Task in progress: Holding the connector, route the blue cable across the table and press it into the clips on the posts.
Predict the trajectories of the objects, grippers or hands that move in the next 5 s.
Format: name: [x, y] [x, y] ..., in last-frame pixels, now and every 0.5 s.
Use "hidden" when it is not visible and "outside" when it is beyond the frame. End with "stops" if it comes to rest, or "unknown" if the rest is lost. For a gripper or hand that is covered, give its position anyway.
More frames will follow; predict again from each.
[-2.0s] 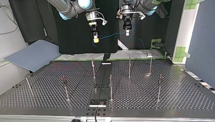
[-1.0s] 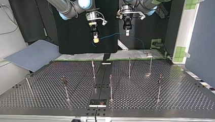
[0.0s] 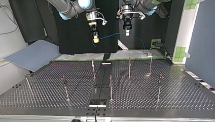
robot's right gripper: [97, 40] [97, 40] [97, 40] [97, 40] [97, 40] [97, 40] [97, 40] [97, 40] [97, 40] [98, 40] [100, 34]

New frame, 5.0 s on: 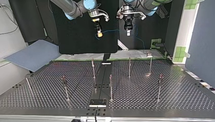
blue cable: [125, 32] [125, 32] [128, 37] [132, 43] [135, 45] [137, 48] [139, 52] [140, 56] [144, 61] [147, 67] [147, 69]
robot's left gripper: [128, 35] [128, 34] [134, 41] [147, 48] [148, 49] [153, 52] [159, 54] [157, 60] [165, 65] [171, 75] [173, 79]
robot's right gripper: [100, 34] [100, 34] [104, 40] [107, 48] [112, 52] [116, 56] [118, 60] [120, 64] [124, 69] [127, 76] [127, 74]

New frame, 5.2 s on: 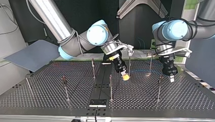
blue cable: [147, 69] [148, 70] [148, 72] [149, 75] [149, 76] [149, 75] stops
robot's left gripper: [172, 81] [179, 87] [177, 91] [175, 91] [176, 87] [180, 80] [172, 71] [164, 66] [160, 65] [154, 65] [149, 71]
robot's right gripper: [126, 75] [125, 76] [124, 81] [124, 84] [125, 83] [127, 81] [126, 80] [124, 81] stops

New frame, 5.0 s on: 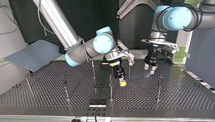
blue cable: [150, 73] [151, 74] [151, 74] [151, 73] [151, 71] [150, 66] [148, 63] [148, 62] [147, 62] stops
robot's left gripper: [149, 71] [144, 76] [144, 79] [147, 80] [147, 75] [144, 65] [139, 56] [136, 56] [136, 56] [137, 60] [138, 63]
robot's right gripper: [123, 81] [123, 81] [123, 81] [123, 80] [124, 78] [121, 70] [119, 63] [116, 57] [114, 57] [114, 58] [114, 62]

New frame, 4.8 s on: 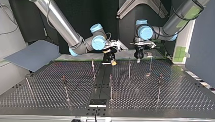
robot's left gripper: [138, 62] [138, 65] [137, 67] [140, 72] [141, 69] [141, 62] [137, 51] [129, 52] [124, 55] [121, 59] [119, 61]
robot's right gripper: [114, 61] [114, 62] [110, 62] [109, 66] [109, 66] [107, 67] [106, 67] [108, 65] [108, 65] [106, 66] [105, 66]

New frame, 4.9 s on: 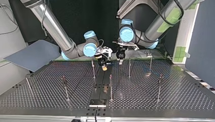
blue cable: [144, 63] [144, 64] [144, 64] [144, 64] [143, 65] [141, 65] [138, 66] [135, 67] [132, 68] [133, 69] [133, 72]
robot's left gripper: [119, 62] [120, 63] [121, 65] [121, 65] [122, 65] [121, 65] [120, 67] [119, 70] [117, 72] [120, 76] [122, 81]
robot's right gripper: [105, 66] [105, 67] [105, 66] [105, 66] [103, 70] [99, 68] [95, 67] [90, 70] [81, 75] [84, 72] [84, 73]

